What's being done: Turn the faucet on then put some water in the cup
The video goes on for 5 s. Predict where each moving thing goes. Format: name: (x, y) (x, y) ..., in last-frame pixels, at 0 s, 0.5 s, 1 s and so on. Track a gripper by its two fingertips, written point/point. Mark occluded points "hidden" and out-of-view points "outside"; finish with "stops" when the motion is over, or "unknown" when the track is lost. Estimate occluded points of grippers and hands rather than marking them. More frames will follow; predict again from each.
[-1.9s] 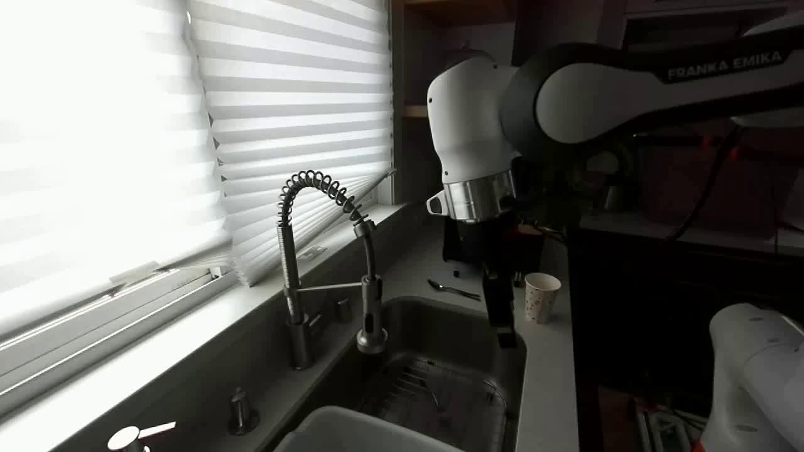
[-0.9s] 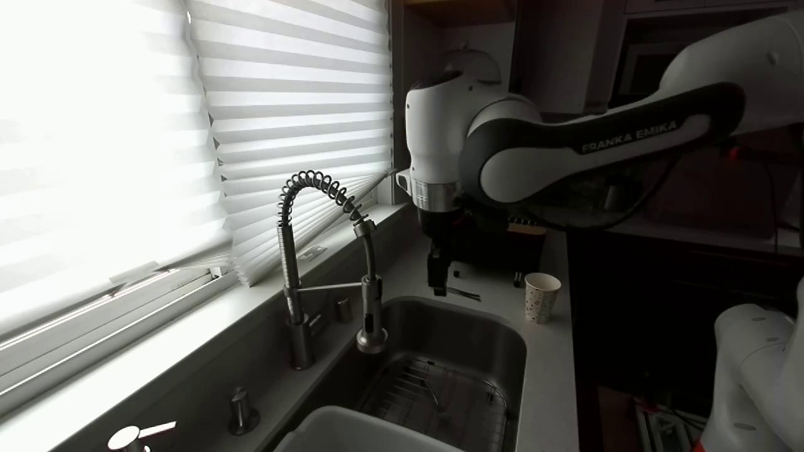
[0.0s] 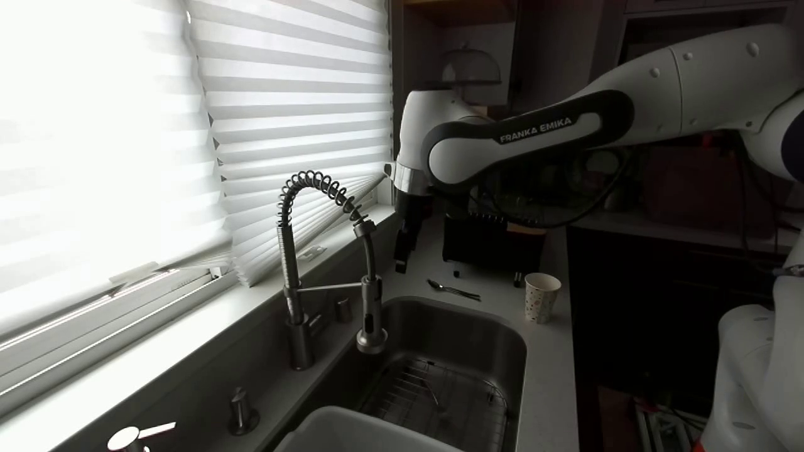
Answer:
gripper: (410, 249)/(401, 270) (383, 261)/(375, 284) (353, 272)/(345, 295) (337, 276)/(330, 293) (332, 280)/(326, 295) (329, 287)/(325, 297) stops

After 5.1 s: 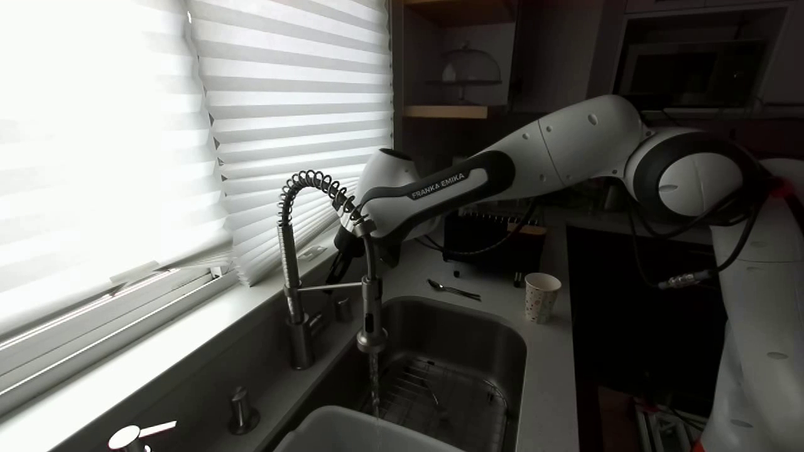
gripper: (329, 289)/(327, 292) (335, 278)/(331, 288) (368, 261)/(363, 281) (418, 258)/(416, 277) (469, 252)/(466, 268) (471, 253)/(468, 268) (495, 244)/(487, 255) (540, 247)/(532, 254) (563, 249)/(559, 255) (555, 261)/(549, 267) (545, 275)/(538, 281)

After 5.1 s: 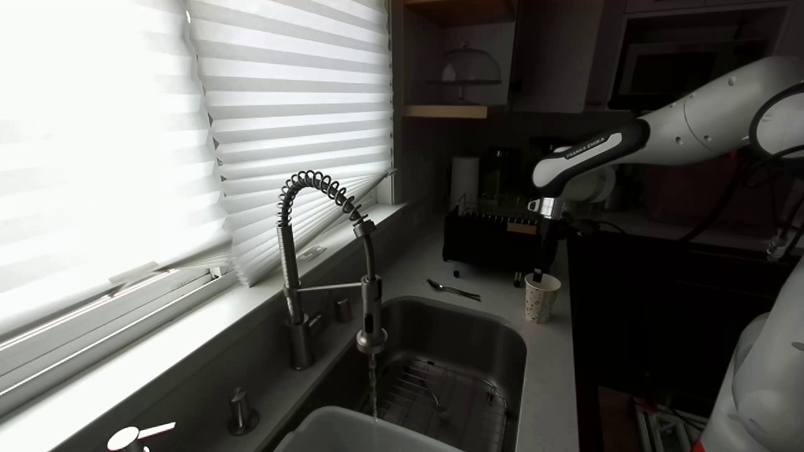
patterned paper cup: (541, 298) (536, 298) (521, 297) (497, 295) (466, 325) (443, 336) (420, 345) (392, 357) (370, 370) (367, 375) (367, 375)
gripper: (543, 277)/(537, 282) (536, 284)/(535, 286) (530, 284)/(530, 284) (497, 279)/(497, 279) (464, 308)/(464, 308) (458, 311)/(458, 312) (438, 315)/(438, 315) (389, 338)/(389, 339) (373, 346)/(372, 347) stops

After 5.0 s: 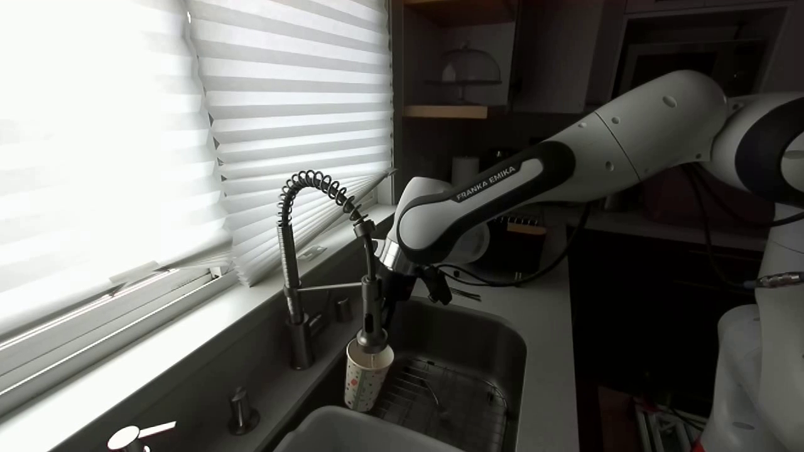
patterned paper cup: (367, 375) (367, 375) (368, 376) (370, 372) (389, 340) (437, 295) (492, 277) (518, 286) (530, 296) stops
gripper: (370, 350)/(370, 351) (370, 350)/(370, 351) (371, 351)/(371, 352) (372, 351)/(372, 352) (387, 322)/(387, 323) (441, 272)/(441, 273) (502, 265)/(501, 265) (532, 274)/(531, 274) (539, 286)/(538, 286) (545, 282)/(544, 282) (544, 279)/(539, 282)

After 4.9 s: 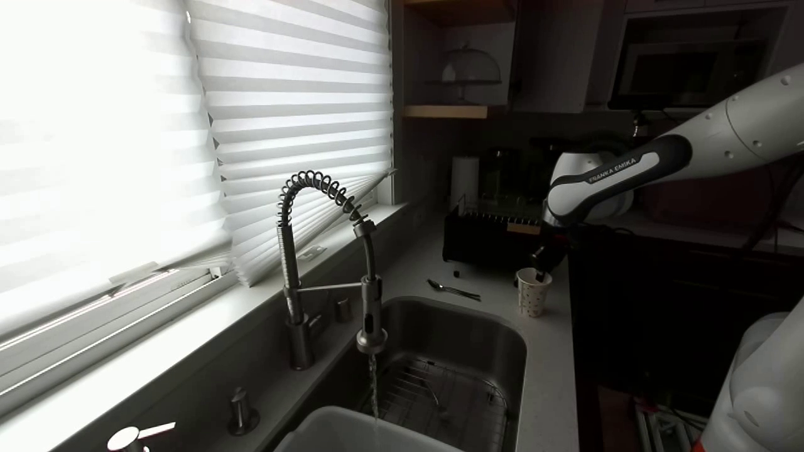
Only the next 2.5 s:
gripper: (543, 280)/(539, 281) (547, 260)/(531, 266) (539, 217)/(520, 227) (502, 205)/(489, 218) (481, 219)/(476, 235) (476, 227)/(474, 244)

